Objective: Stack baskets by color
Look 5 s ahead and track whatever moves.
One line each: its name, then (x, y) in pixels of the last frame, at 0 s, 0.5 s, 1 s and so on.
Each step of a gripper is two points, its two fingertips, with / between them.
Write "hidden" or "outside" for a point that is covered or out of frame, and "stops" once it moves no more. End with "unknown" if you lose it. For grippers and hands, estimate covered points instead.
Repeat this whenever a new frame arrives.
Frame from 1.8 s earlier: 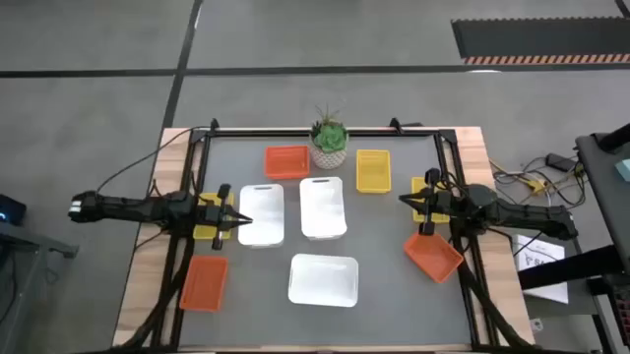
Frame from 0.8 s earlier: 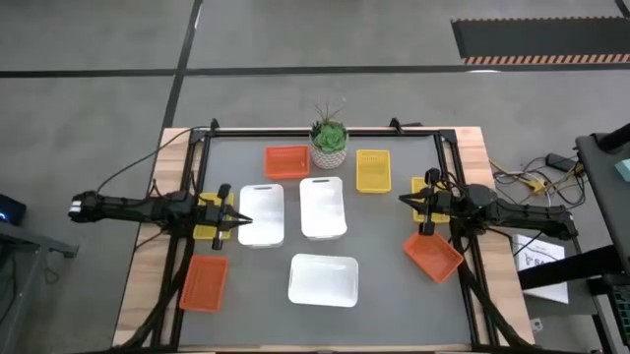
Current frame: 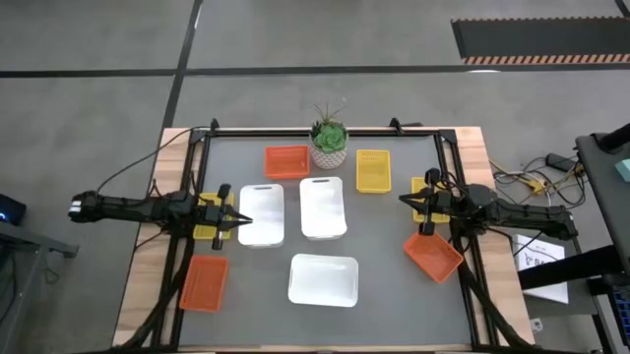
robot's left gripper: (253, 222)/(253, 222) (253, 222)/(253, 222) (253, 222)/(253, 222) (253, 221)/(253, 221) (248, 210)/(248, 211) (238, 201)/(237, 202) (242, 198)/(242, 198) (280, 203)/(280, 203) (307, 224)/(307, 224) (311, 249)/(311, 250) (318, 255)/(318, 258)
robot's right gripper: (395, 200)/(395, 200) (395, 200)/(395, 200) (395, 200)/(395, 200) (400, 205)/(400, 205) (391, 205)/(391, 204) (390, 195)/(390, 195) (381, 194)/(381, 194) (379, 197)/(379, 197) stops

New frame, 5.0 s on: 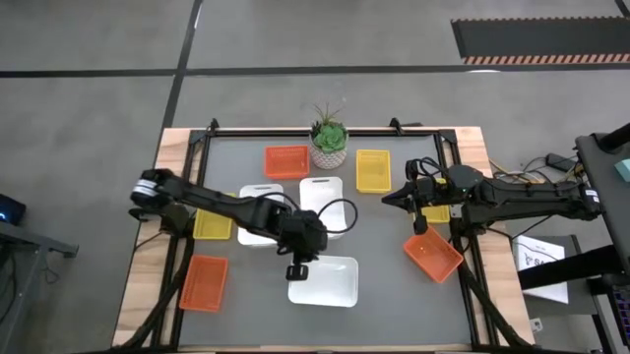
white plastic basket: (323, 280) (323, 280) (323, 280) (329, 251) (335, 221) (323, 200) (315, 197) (317, 195) stops
robot's left gripper: (318, 255)/(318, 258) (334, 257)/(331, 267) (331, 251)/(329, 261) (329, 255)/(329, 255) (329, 211)/(329, 211) (300, 189)/(300, 189) (292, 200)/(292, 200) stops
robot's right gripper: (381, 200)/(381, 200) (381, 202)/(381, 202) (382, 203)/(381, 203) (382, 204)/(382, 203) (388, 207)/(388, 206) (401, 202)/(401, 201) stops

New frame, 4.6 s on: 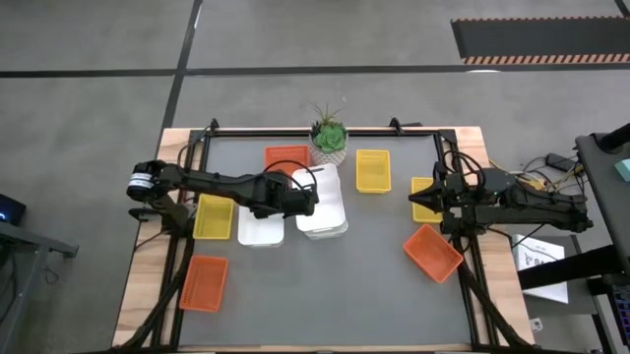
white plastic basket: (319, 198) (321, 198) (323, 198) (325, 197) (324, 192) (324, 188) (326, 186) (324, 187) (321, 195) stops
robot's left gripper: (297, 199)/(297, 199) (297, 199)/(297, 199) (303, 196)/(303, 196) (304, 195)/(304, 195) (302, 186)/(302, 186) (302, 184)/(302, 184) (304, 181)/(304, 181) (298, 180)/(309, 184) (285, 163)/(296, 176) (291, 194)/(296, 213) (293, 198)/(298, 216)
robot's right gripper: (401, 201)/(401, 201) (401, 201)/(401, 201) (386, 199)/(386, 199) (357, 216)/(355, 203) (334, 227)/(330, 211) (329, 222)/(327, 213) (329, 219)/(329, 219) (330, 222)/(330, 222) (329, 232)/(329, 232) stops

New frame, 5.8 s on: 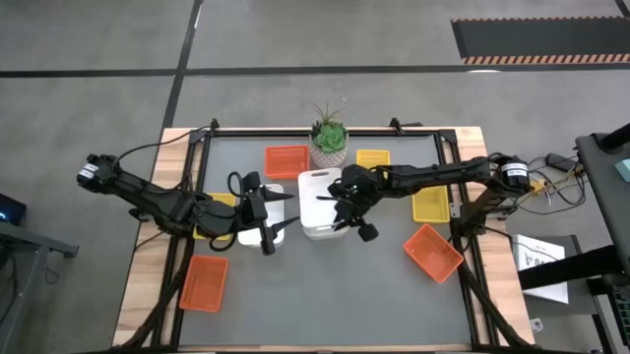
robot's left gripper: (293, 197)/(298, 216) (294, 198)/(299, 217) (285, 188)/(293, 205) (288, 186)/(296, 201) (289, 173)/(298, 187) (296, 176)/(303, 189) (293, 170)/(297, 184) (286, 162)/(288, 175) (291, 165)/(292, 177) (291, 169)/(291, 174) (287, 160)/(287, 160)
robot's right gripper: (333, 229)/(332, 227) (335, 228)/(330, 219) (342, 224)/(342, 223) (354, 218)/(354, 218) (367, 221)/(367, 221) (368, 211)/(368, 211) stops

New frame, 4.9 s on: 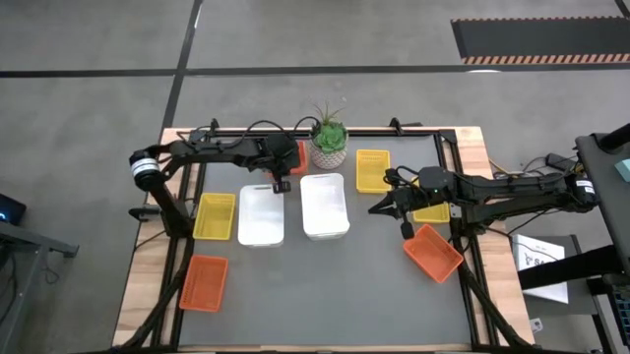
orange plastic basket: (285, 158) (283, 140) (300, 179) (309, 213) (307, 226) (306, 227) (314, 227) (335, 225) (356, 223) (378, 227) (401, 238)
robot's left gripper: (289, 167)/(289, 167) (288, 155)/(288, 155) (298, 197)/(298, 197) (299, 226)/(299, 226) (295, 239)/(295, 239) (293, 239)/(293, 239) (293, 239)/(293, 240) (295, 235)/(291, 243) (288, 221)/(281, 236) (273, 216)/(267, 231) (273, 215)/(268, 230)
robot's right gripper: (368, 211)/(368, 211) (368, 211)/(368, 211) (367, 211)/(365, 205) (364, 210)/(362, 199) (347, 221)/(342, 208) (325, 226)/(319, 214) (320, 234)/(315, 228) (323, 235)/(323, 235) (351, 242)/(351, 242) (406, 257)/(406, 257) (424, 265)/(424, 265)

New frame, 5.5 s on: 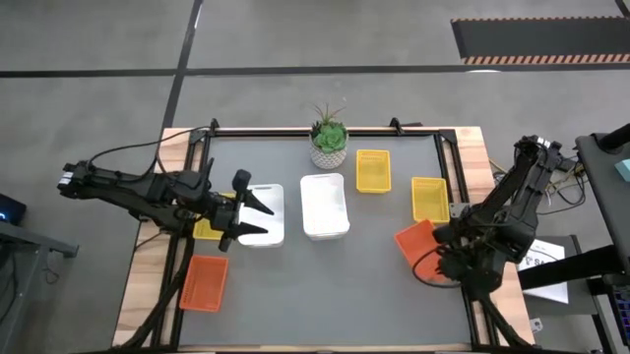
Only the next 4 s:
orange plastic basket: (433, 253) (433, 253) (432, 253) (428, 253) (424, 252) (421, 251) (418, 250) stops
robot's right gripper: (438, 273)/(438, 273) (439, 273)/(439, 273) (438, 276)/(438, 276) (436, 278)/(436, 278) (430, 275)/(430, 275) (426, 271)/(426, 271) (430, 275)/(429, 267) (429, 277)/(429, 273) (423, 267)/(423, 267)

